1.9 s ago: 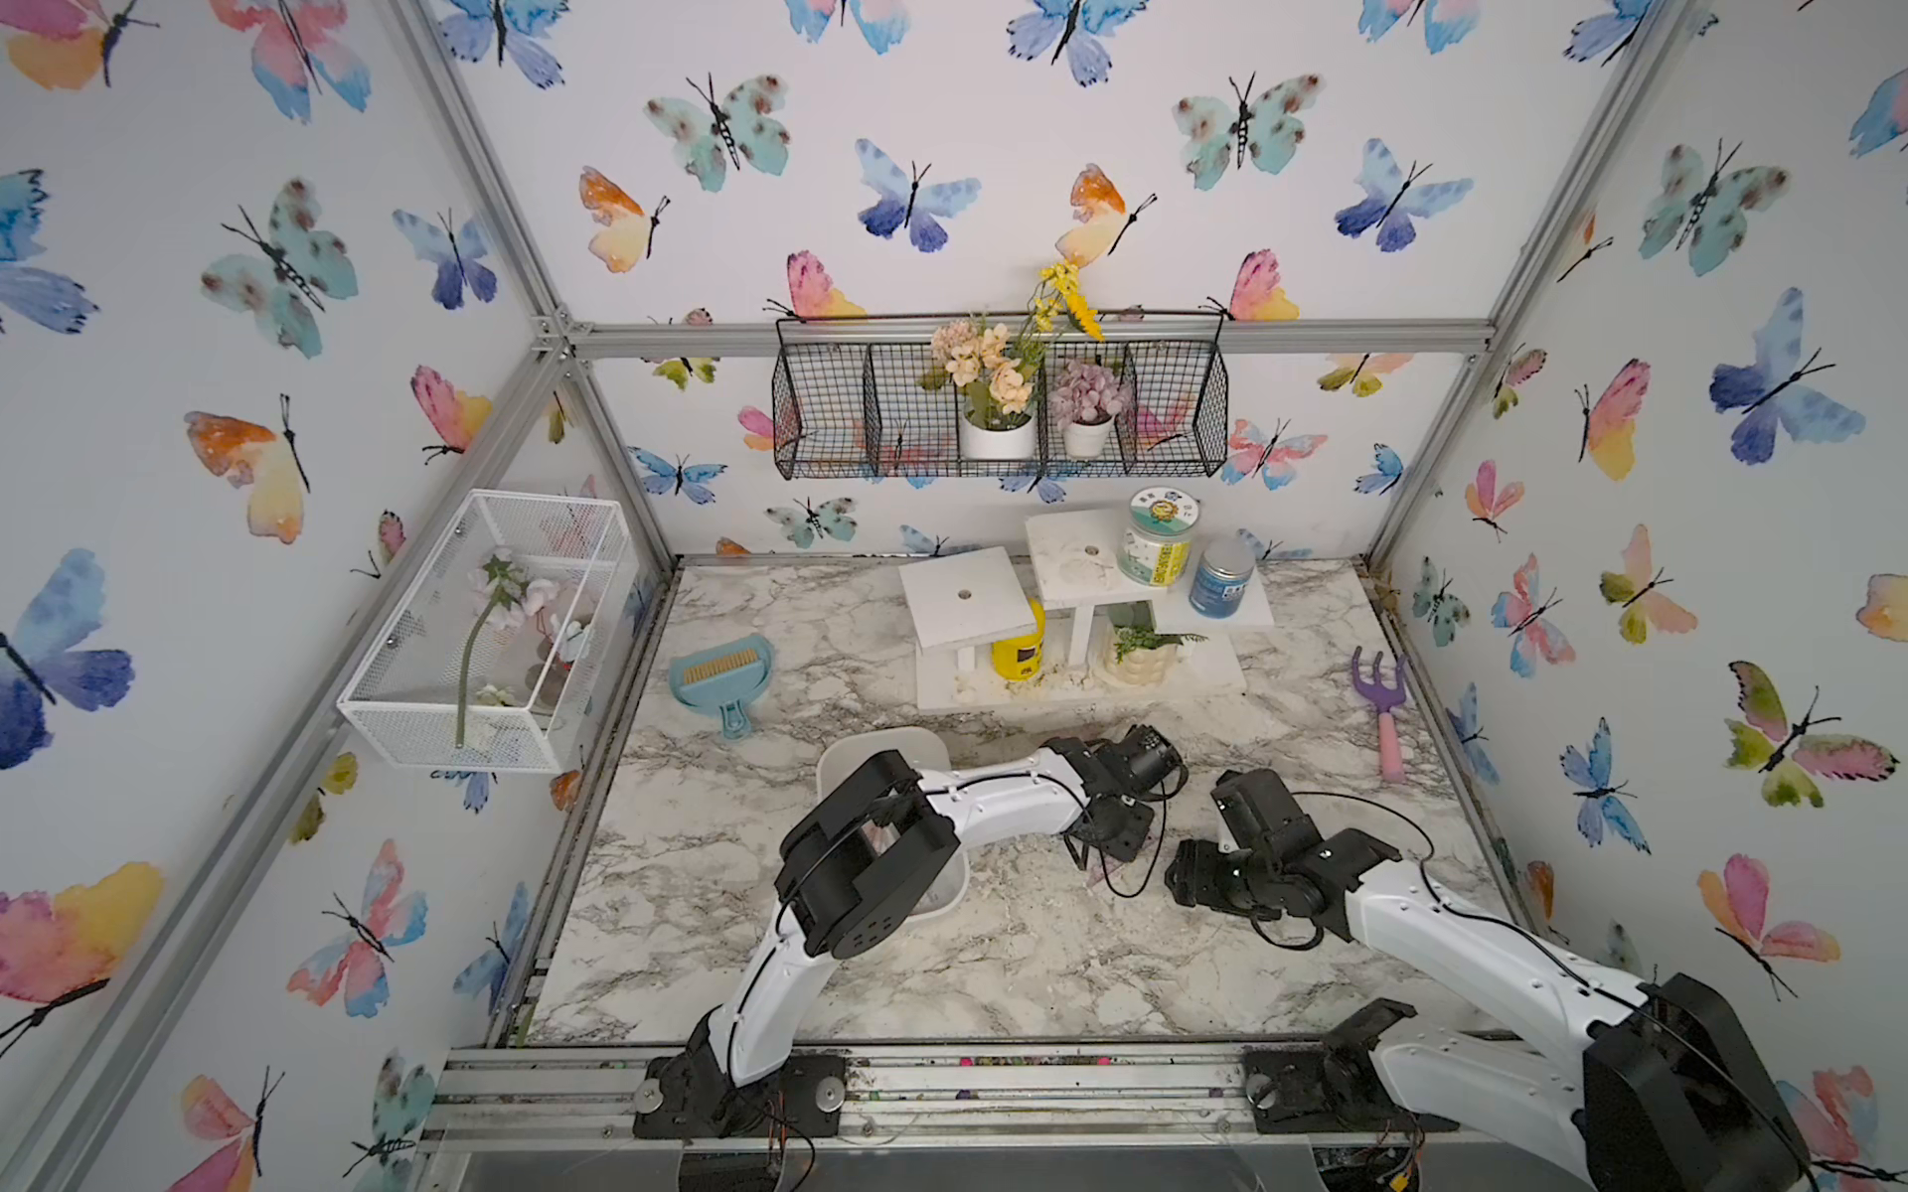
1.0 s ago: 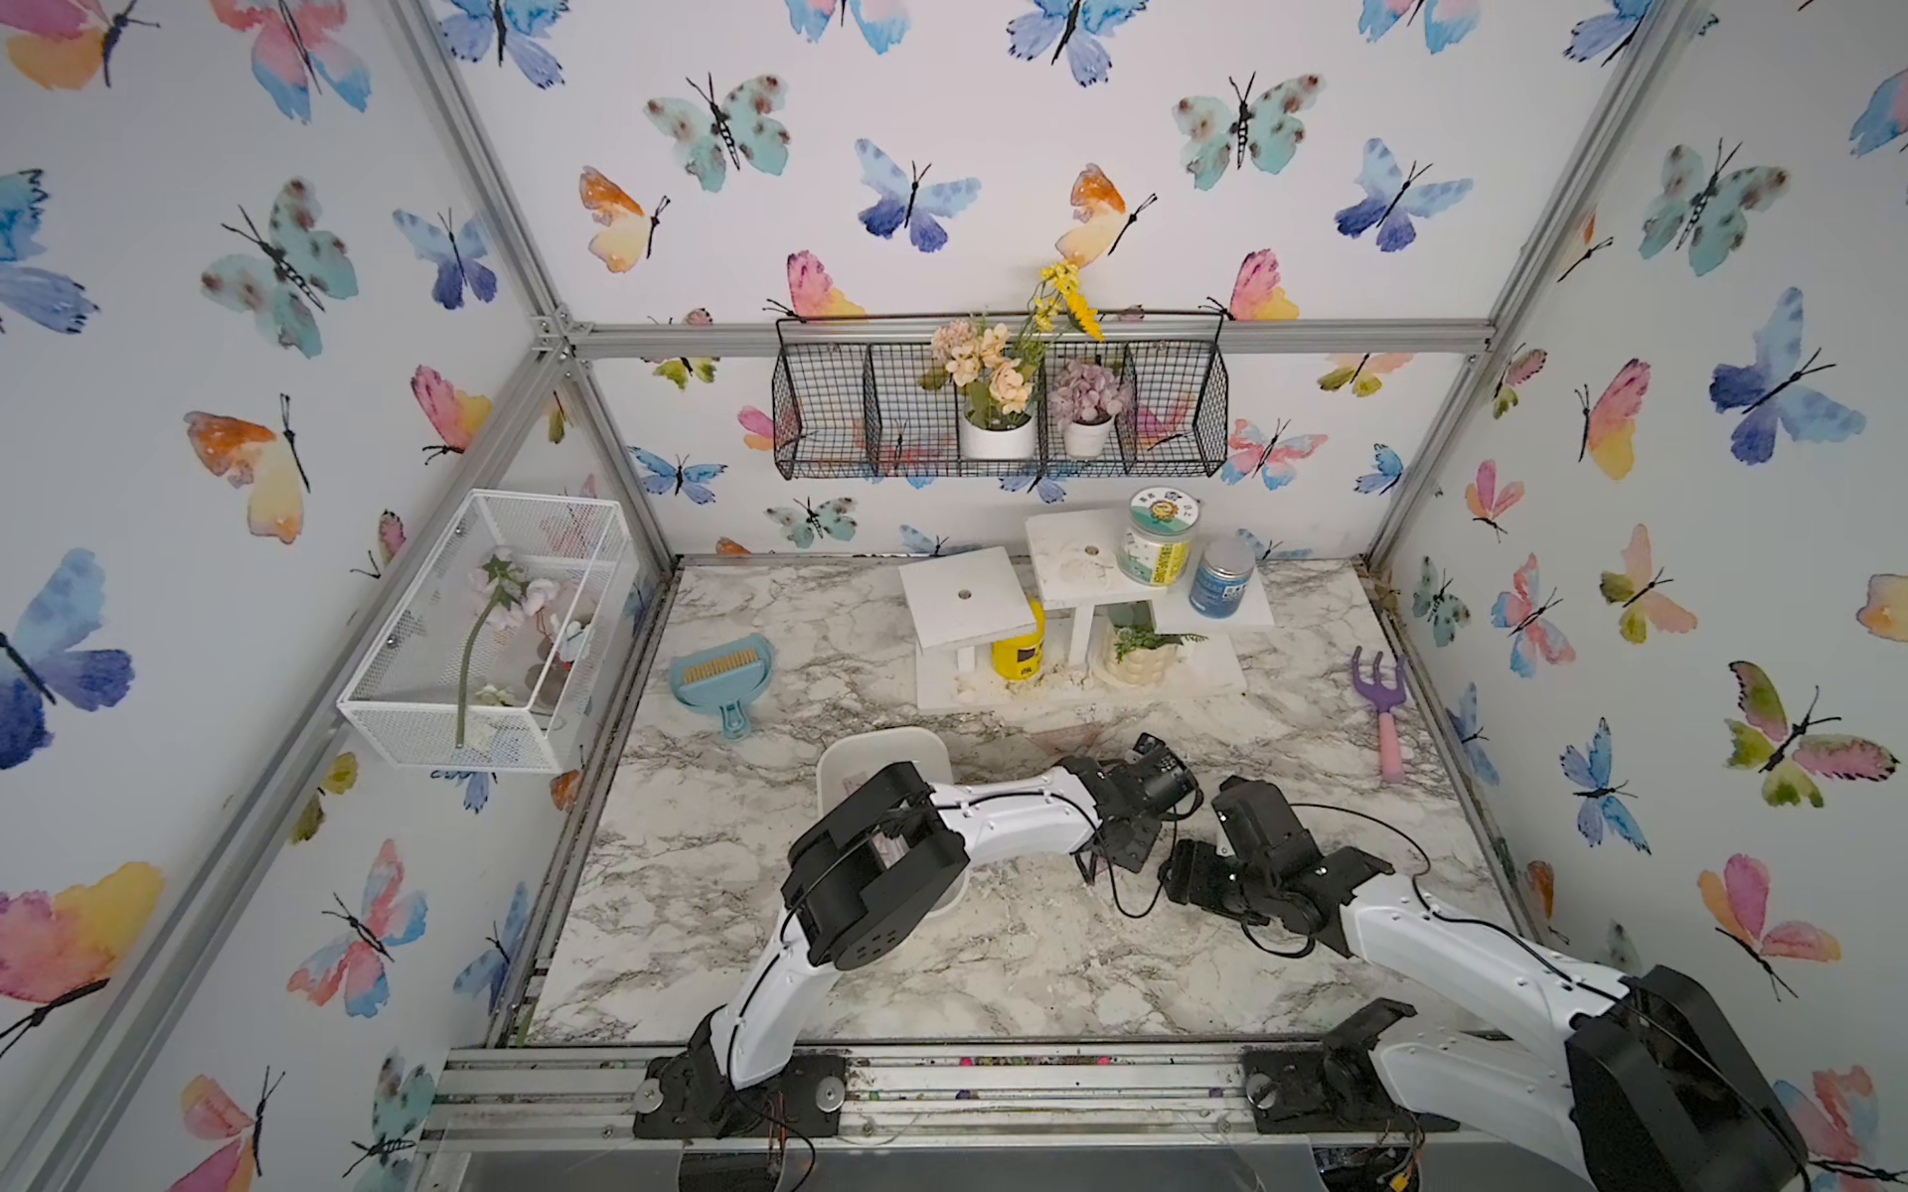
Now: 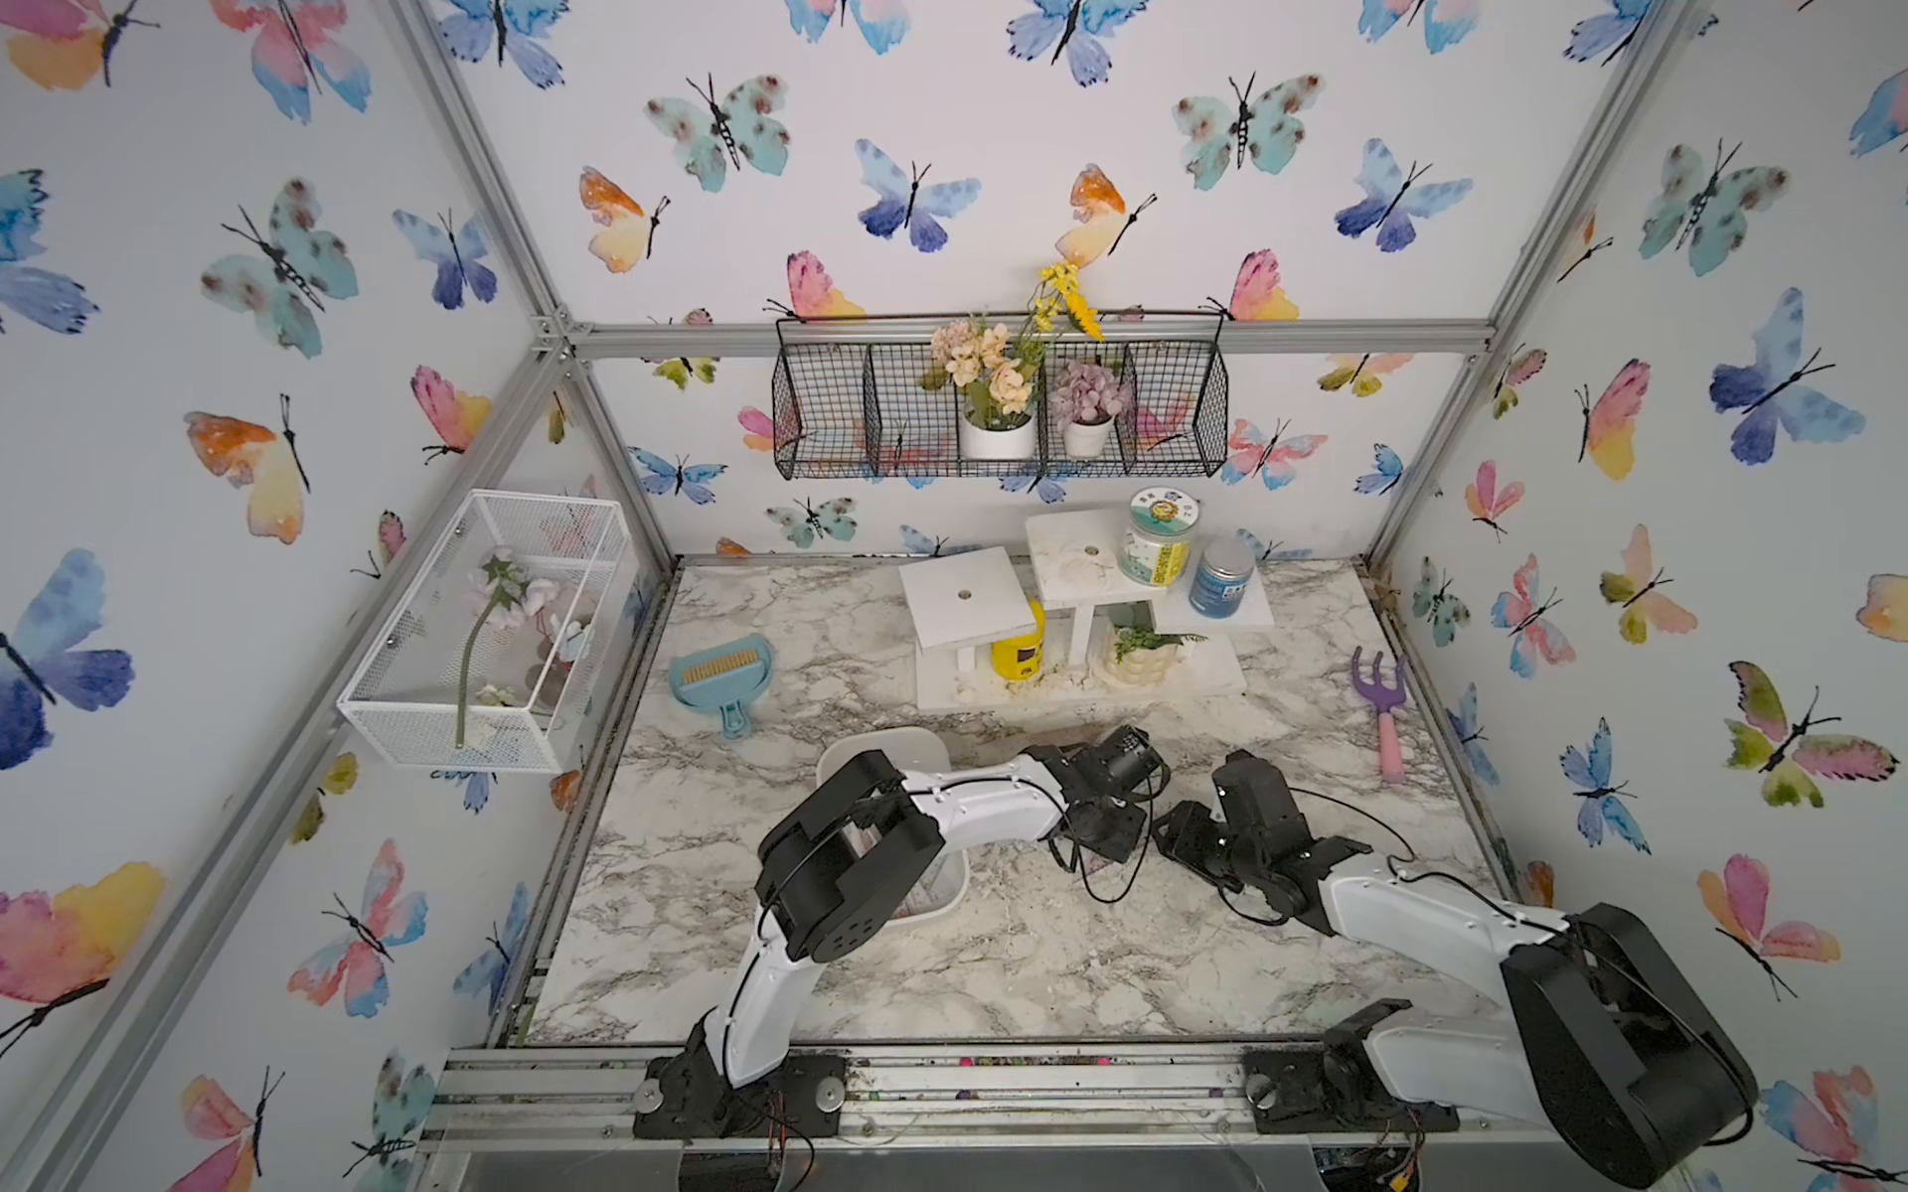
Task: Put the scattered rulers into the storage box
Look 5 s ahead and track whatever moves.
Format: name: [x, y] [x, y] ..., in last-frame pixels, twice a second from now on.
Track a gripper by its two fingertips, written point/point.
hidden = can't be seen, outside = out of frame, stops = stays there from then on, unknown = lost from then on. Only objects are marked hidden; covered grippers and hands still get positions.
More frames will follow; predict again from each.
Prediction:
clear pink straight ruler: hidden hidden hidden [1088, 769] [974, 808] [906, 839] stops
left gripper: [1064, 870]/[1088, 855] [1062, 870]/[1086, 854] [1056, 856]/[1078, 833] [1061, 799]/[1073, 754] [950, 810]/[958, 765] [888, 819]/[894, 775] [900, 821]/[906, 779] [910, 826]/[916, 784] stops
right gripper: [1157, 843]/[1154, 822] [1143, 839]/[1144, 825] [1131, 820]/[1134, 809] [1109, 748]/[1109, 739] [992, 748]/[992, 737] [950, 752]/[950, 728] [1021, 757]/[1018, 712] [1026, 769]/[1023, 724] [1028, 771]/[1025, 726] [1031, 794]/[1028, 749] [1065, 869]/[1060, 822]

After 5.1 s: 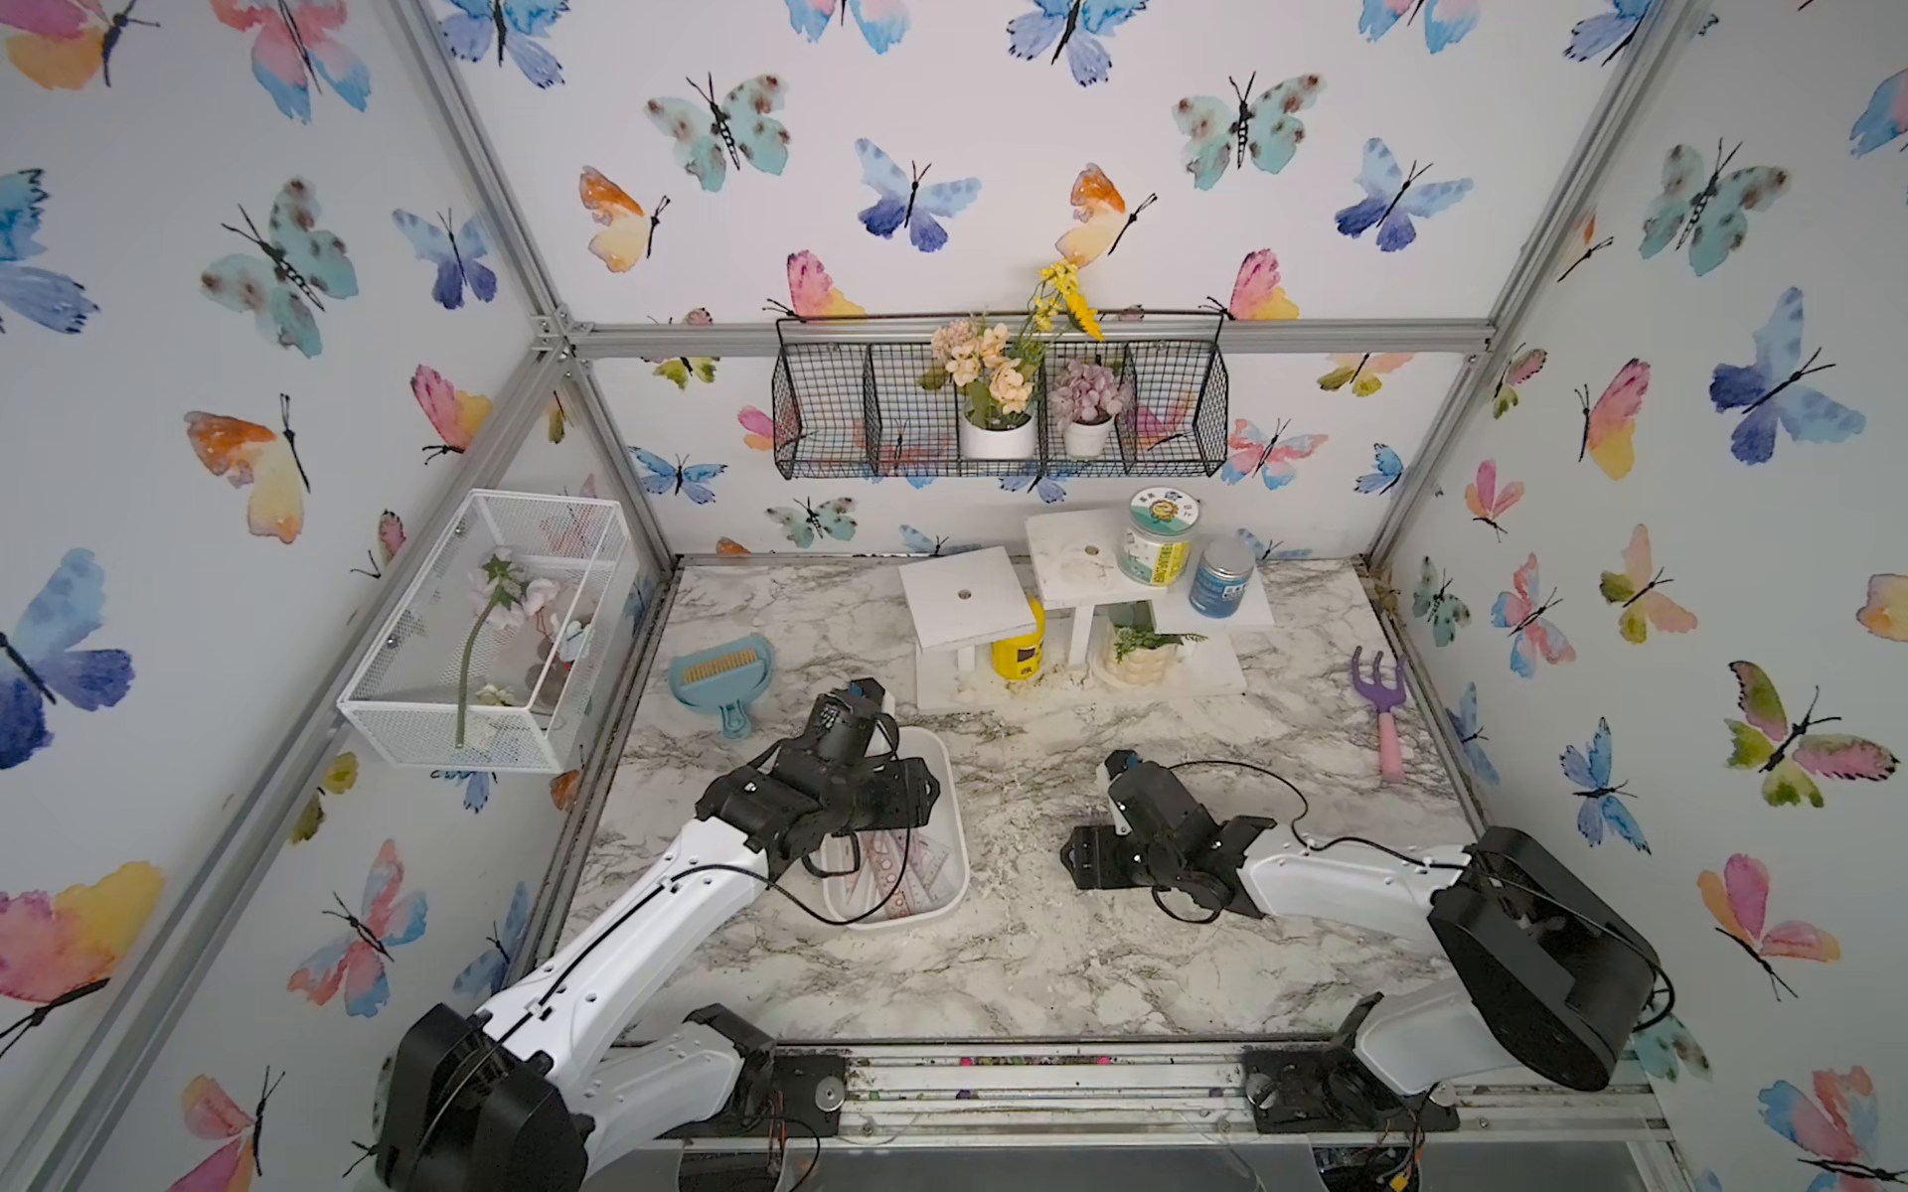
left gripper: [924, 822]/[933, 784] [972, 831]/[981, 796] [1055, 870]/[1073, 843] [1053, 888]/[1078, 868] [1059, 891]/[1085, 873] [1062, 892]/[1086, 874] [1067, 897]/[1091, 876] [1064, 894]/[1088, 876] [1058, 891]/[1082, 873] [1057, 883]/[1081, 865] [1056, 875]/[1080, 857]
right gripper: [1073, 885]/[1067, 837] [1091, 867]/[1088, 814] [1166, 924]/[1169, 879] [1173, 934]/[1179, 889] [1166, 930]/[1172, 886] [1164, 932]/[1170, 888] [1157, 927]/[1160, 888] [1148, 906]/[1151, 873] [1142, 900]/[1142, 867] [1142, 891]/[1141, 860] [1142, 882]/[1140, 853]

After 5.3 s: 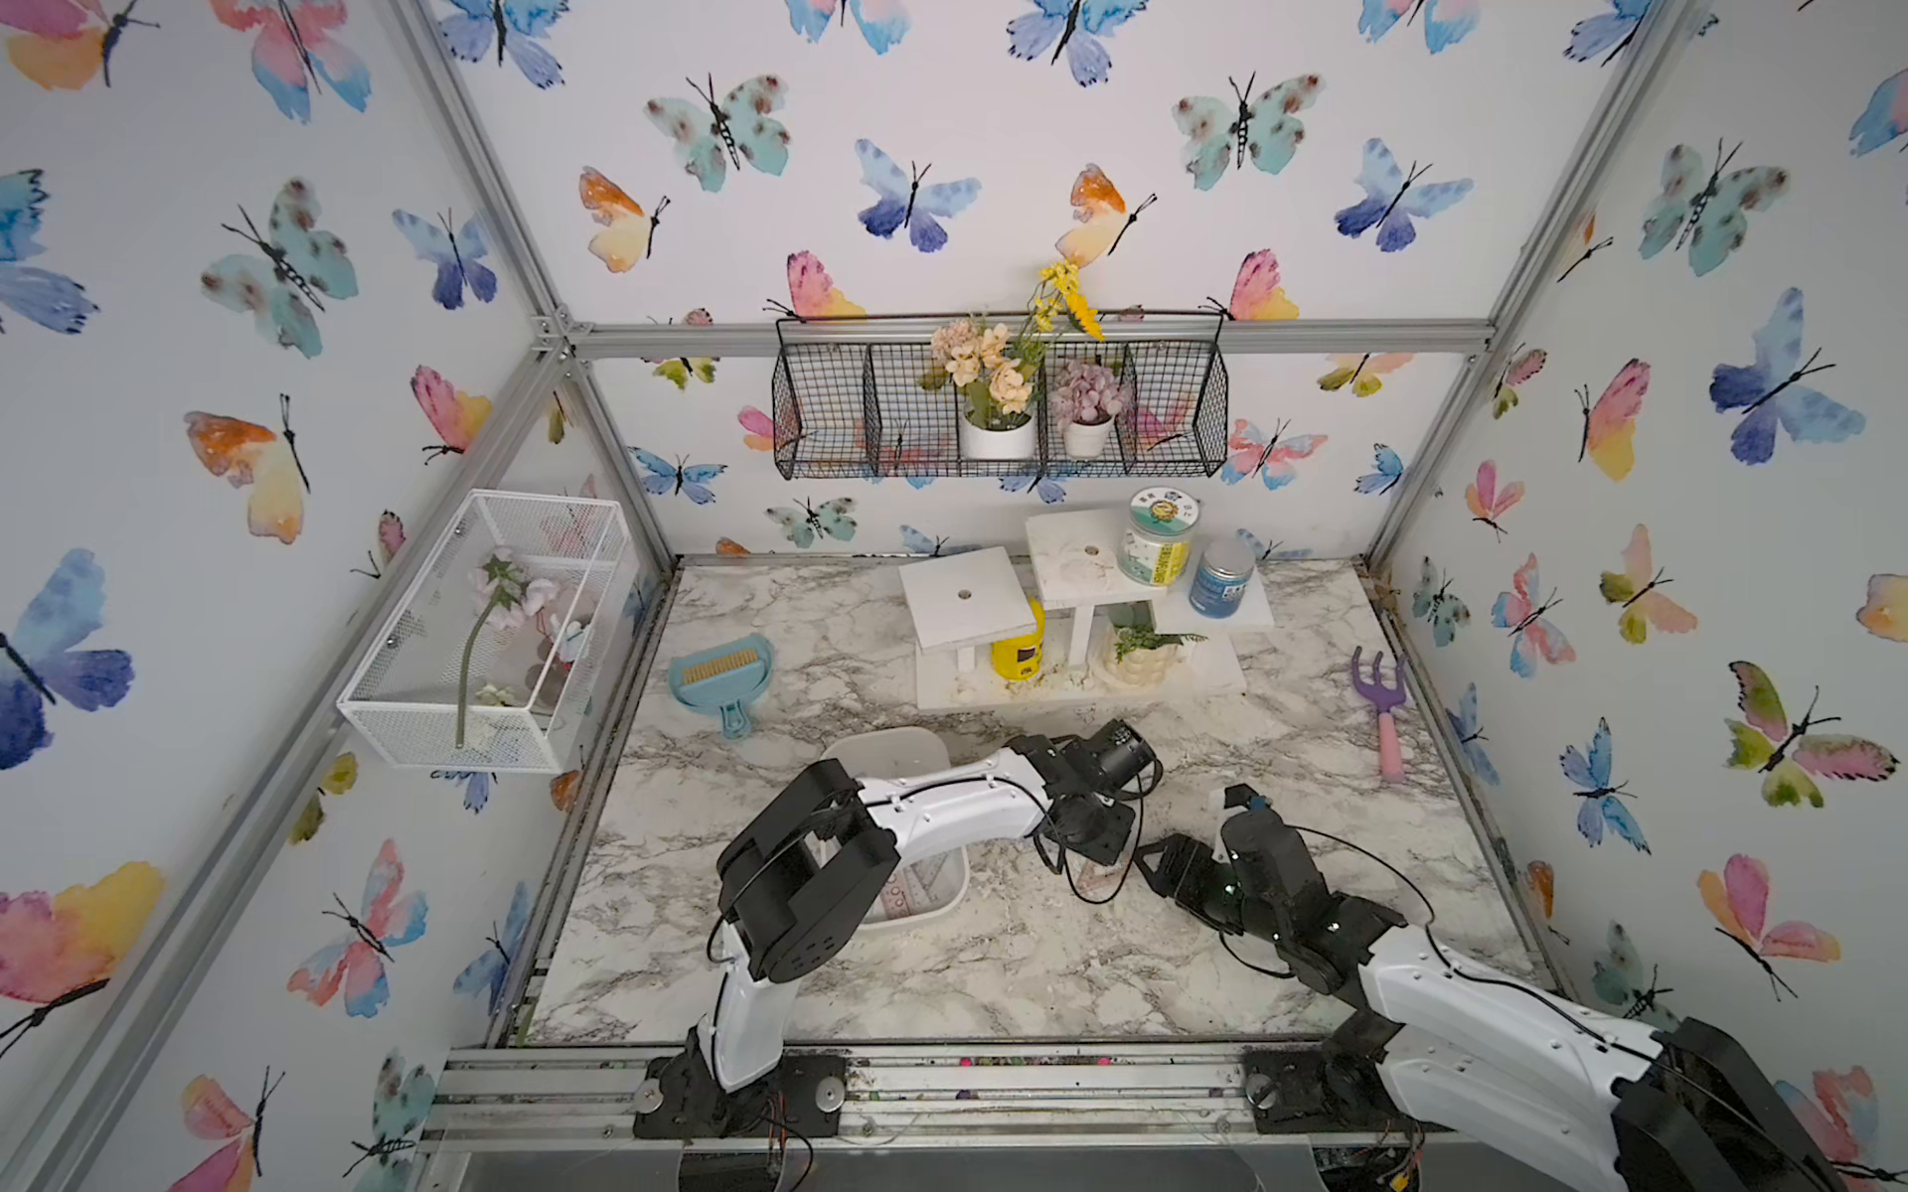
clear pink triangle ruler: [1106, 861] hidden hidden hidden hidden hidden hidden hidden hidden [900, 805] [904, 818]
left gripper: [1055, 870]/[1079, 852] [1071, 886]/[1095, 868] [1076, 889]/[1098, 871] [1076, 893]/[1098, 875] [1069, 896]/[1092, 878] [1055, 890]/[1078, 872] [1039, 882]/[1062, 864] [1022, 873]/[1046, 855] [1042, 786]/[1061, 750] [918, 783]/[931, 736] [886, 768]/[891, 715]
right gripper: [1142, 876]/[1139, 849] [1149, 892]/[1146, 862] [1151, 897]/[1148, 867] [1147, 894]/[1145, 866] [1138, 887]/[1137, 865] [1124, 879]/[1124, 861] [1109, 872]/[1109, 857] [1094, 864]/[1094, 852] [1061, 787]/[1061, 775] [938, 774]/[938, 762] [977, 749]/[966, 713]

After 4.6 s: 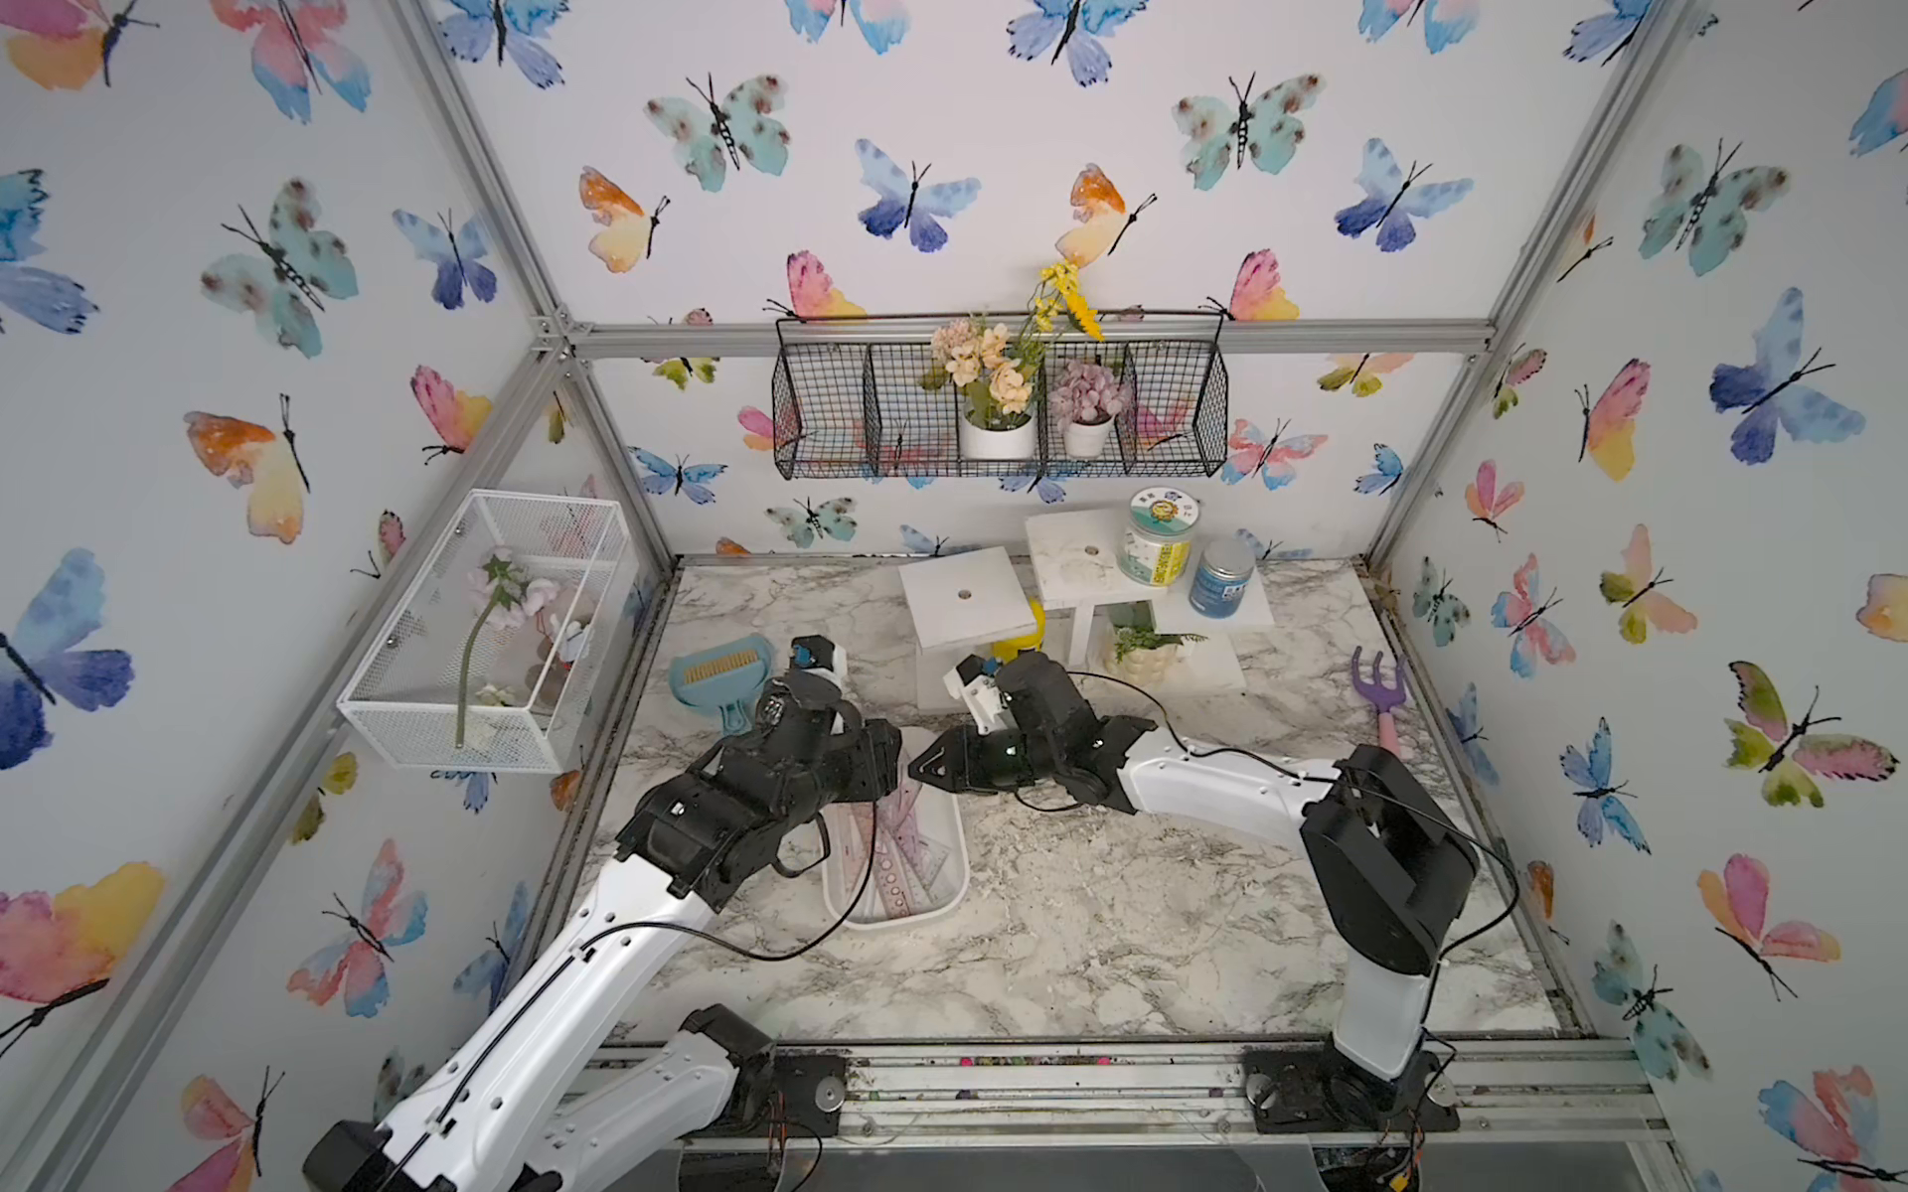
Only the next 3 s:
left gripper: [886, 787]/[897, 739] [886, 763]/[889, 709] [896, 736]/[896, 676] [848, 763]/[841, 706] [787, 788]/[770, 739] [811, 796]/[795, 741] [820, 793]/[805, 733]
right gripper: [909, 775]/[909, 763] [995, 743]/[980, 701] [1046, 727]/[1031, 662] [1137, 745]/[1137, 681] [1224, 773]/[1236, 716] stops

